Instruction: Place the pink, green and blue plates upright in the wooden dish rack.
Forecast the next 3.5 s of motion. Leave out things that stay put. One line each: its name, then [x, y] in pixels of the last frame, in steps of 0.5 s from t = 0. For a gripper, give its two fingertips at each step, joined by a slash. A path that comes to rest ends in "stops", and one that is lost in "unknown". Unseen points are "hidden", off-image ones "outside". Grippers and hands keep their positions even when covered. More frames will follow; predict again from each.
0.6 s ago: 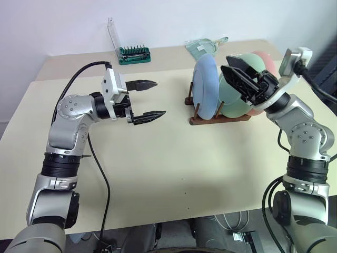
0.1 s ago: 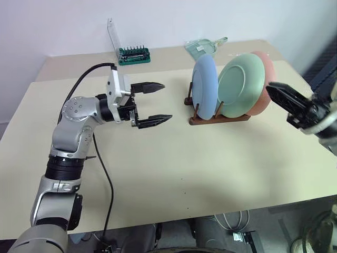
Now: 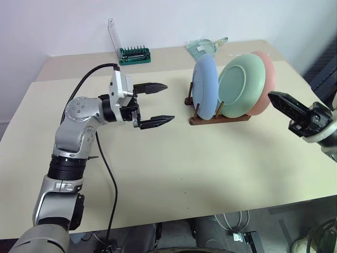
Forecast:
green plate: [240, 85] [241, 85] [241, 85] [239, 85] [233, 85] [233, 86] [234, 86] [231, 85]
left gripper: [168, 87]/[175, 117] [169, 84]/[176, 115] [169, 82]/[176, 113] [169, 80]/[177, 111] [168, 81]/[176, 111] [161, 91]/[170, 118] [154, 100]/[164, 125] [153, 105]/[162, 131]
right gripper: [267, 95]/[270, 92] [260, 102]/[262, 100] [252, 109]/[255, 107] [247, 110]/[250, 106] [245, 100]/[248, 94] [231, 117]/[235, 100] [218, 134]/[222, 107] [214, 141]/[218, 112]

